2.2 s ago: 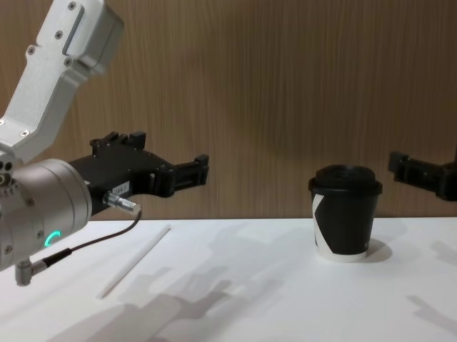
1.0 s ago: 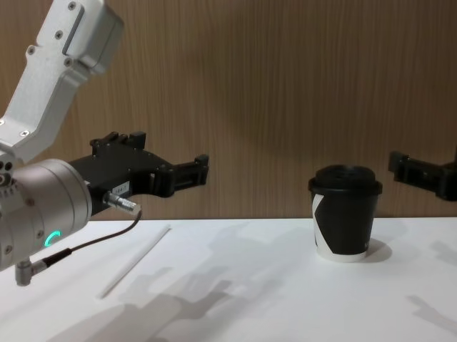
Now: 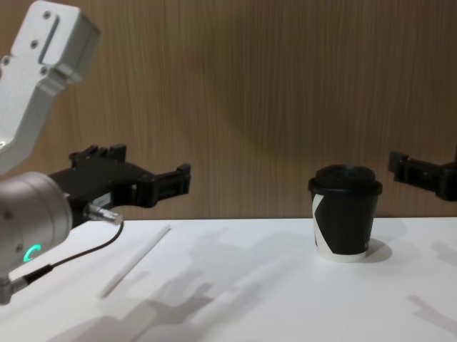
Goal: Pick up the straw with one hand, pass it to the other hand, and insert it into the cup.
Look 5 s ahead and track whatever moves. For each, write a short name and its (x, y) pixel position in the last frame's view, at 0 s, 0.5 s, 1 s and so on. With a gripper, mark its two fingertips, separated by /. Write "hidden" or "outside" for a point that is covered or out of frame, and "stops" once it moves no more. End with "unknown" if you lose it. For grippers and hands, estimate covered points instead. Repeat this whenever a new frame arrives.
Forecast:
left gripper: (186, 170)/(120, 149) (152, 193)/(84, 179) (128, 218)/(61, 209) (121, 235)/(53, 228) (120, 245)/(53, 239) (123, 251)/(58, 245) (126, 256)/(63, 250) (127, 263)/(66, 257) (128, 271)/(68, 265) (130, 278)/(73, 271) (132, 283)/(75, 276)

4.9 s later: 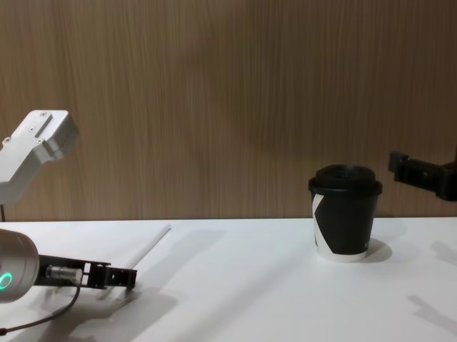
left gripper: (131, 283)/(75, 276) (132, 282)/(76, 275) (130, 283)/(74, 276) (127, 283)/(77, 277) (123, 283)/(81, 278) (120, 284)/(85, 279) (116, 284)/(89, 280) (113, 284)/(93, 281) (110, 284)/(95, 281) (107, 283)/(96, 281) (104, 283)/(97, 281)

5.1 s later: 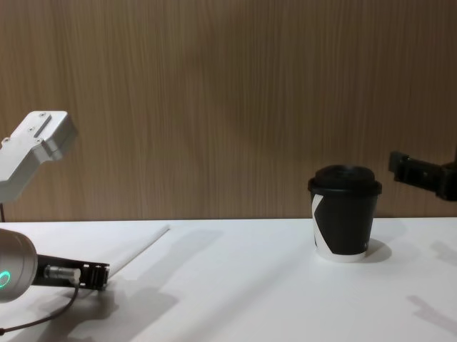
white straw: (126, 261) (124, 260) (124, 259) (133, 222) (142, 184) (156, 153) (185, 133) (218, 119) (238, 111) (242, 109) (244, 109)
left gripper: (104, 283)/(97, 281) (103, 282)/(97, 280) (103, 281)/(97, 279) (104, 247)/(99, 244) (106, 212)/(100, 209) (115, 183)/(109, 179) (141, 165)/(136, 161) (172, 152)/(166, 149) (189, 146)/(183, 142) (193, 144)/(188, 141) (195, 144)/(189, 140)
right gripper: (392, 162)/(448, 170) (392, 162)/(448, 170) (392, 162)/(448, 170) (392, 162)/(448, 170) (392, 162)/(448, 170) (392, 162)/(448, 170) (392, 162)/(448, 170) (392, 162)/(448, 170) (392, 161)/(448, 170) (385, 147)/(441, 159) (374, 126)/(429, 144)

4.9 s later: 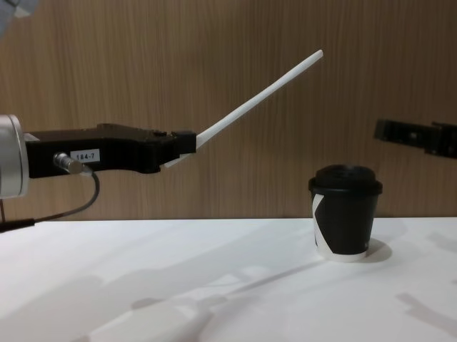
right gripper: (378, 129)/(433, 144) (360, 115)/(413, 145) (335, 92)/(381, 136) (322, 82)/(363, 128) (314, 75)/(355, 119) (306, 69)/(347, 111) (295, 76)/(337, 116) (283, 77)/(325, 117) (270, 66)/(312, 108) (258, 57)/(300, 101) (251, 53)/(293, 97)

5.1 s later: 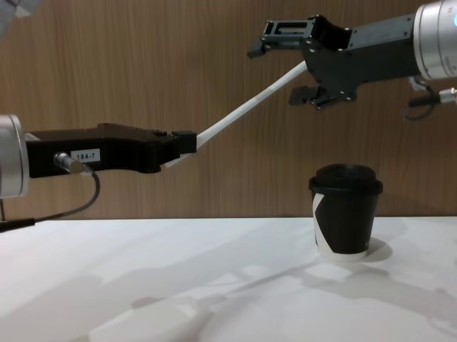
white straw: (244, 109) (243, 108) (243, 107) (246, 108) (260, 112) (267, 115) (297, 111) (330, 97) (353, 79) (365, 66) (368, 60)
left gripper: (195, 144)/(189, 140) (195, 144)/(189, 140) (195, 144)/(189, 140) (196, 144)/(189, 140) (201, 144)/(188, 139) (213, 147)/(183, 136) (220, 149)/(176, 134) stops
right gripper: (250, 53)/(291, 97) (256, 61)/(284, 91) (262, 68)/(276, 85) (270, 75)/(275, 80) (273, 75)/(277, 79) (280, 76)/(285, 79) (300, 73)/(306, 74) (327, 57)/(333, 58) (347, 38)/(353, 39) (358, 27)/(364, 28) (362, 21)/(368, 22)

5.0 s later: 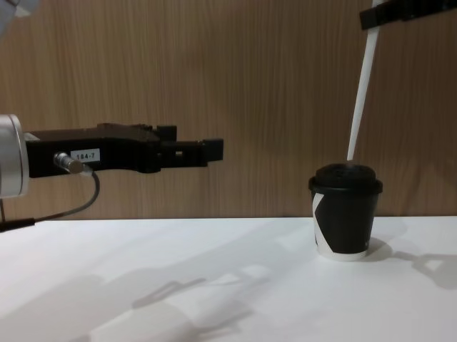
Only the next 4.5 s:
white straw: (368, 60) (363, 66) (357, 73) (354, 76) (353, 74) (352, 68) (354, 66) (356, 68) (358, 73) (358, 78)
right gripper: (362, 21)/(368, 22) (357, 29)/(363, 30) (353, 37)/(358, 38) (350, 41)/(355, 42) (349, 39)/(355, 39) (348, 30)/(354, 32) (351, 27)/(356, 28) (353, 32)/(359, 33) (354, 37)/(360, 39) (354, 43)/(360, 44)

